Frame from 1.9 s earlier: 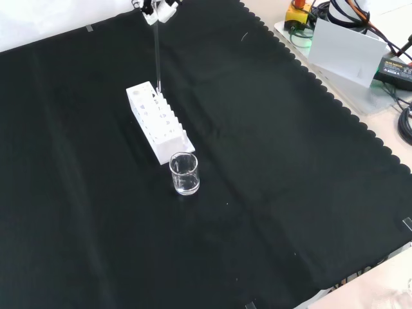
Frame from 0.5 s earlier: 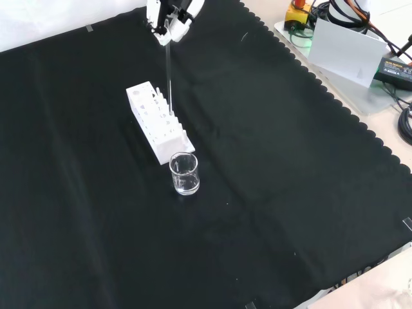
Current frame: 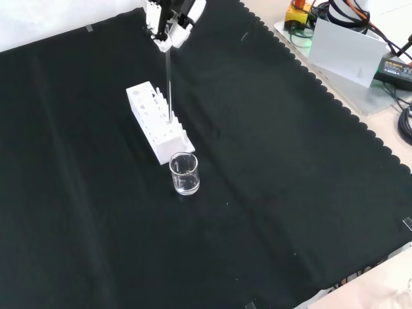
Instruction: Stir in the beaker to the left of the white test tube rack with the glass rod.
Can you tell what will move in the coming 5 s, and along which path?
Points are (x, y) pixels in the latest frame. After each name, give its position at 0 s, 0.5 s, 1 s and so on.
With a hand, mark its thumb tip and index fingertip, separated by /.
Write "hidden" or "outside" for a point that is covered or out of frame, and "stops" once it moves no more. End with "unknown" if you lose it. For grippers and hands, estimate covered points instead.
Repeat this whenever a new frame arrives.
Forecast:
glass stirring rod: (169, 75) (183, 92) (189, 105) (187, 113) (180, 113) (178, 116) (177, 124) (177, 132) (179, 140) (181, 146) (182, 151)
white five-fingered robot hand: (173, 44)/(165, 49) (189, 61)/(181, 67) (194, 75)/(187, 82) (192, 85)/(184, 91) (183, 86)/(176, 92) (181, 89)/(173, 96) (180, 99)/(173, 106) (179, 109)/(172, 115) (181, 118)/(174, 124) (183, 125)/(175, 131) (184, 130)/(177, 136)

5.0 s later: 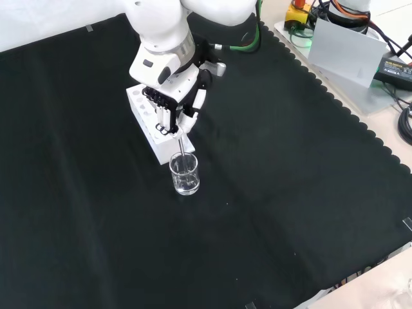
white five-fingered robot hand: (184, 130)/(177, 136) (176, 128)/(169, 134) (184, 126)/(178, 131) (181, 130)/(174, 135) (176, 128)/(169, 134) (183, 125)/(176, 131) (183, 133)/(176, 139) (176, 132)/(169, 139) (184, 125)/(178, 131) (185, 128)/(178, 134) (182, 126)/(175, 132)

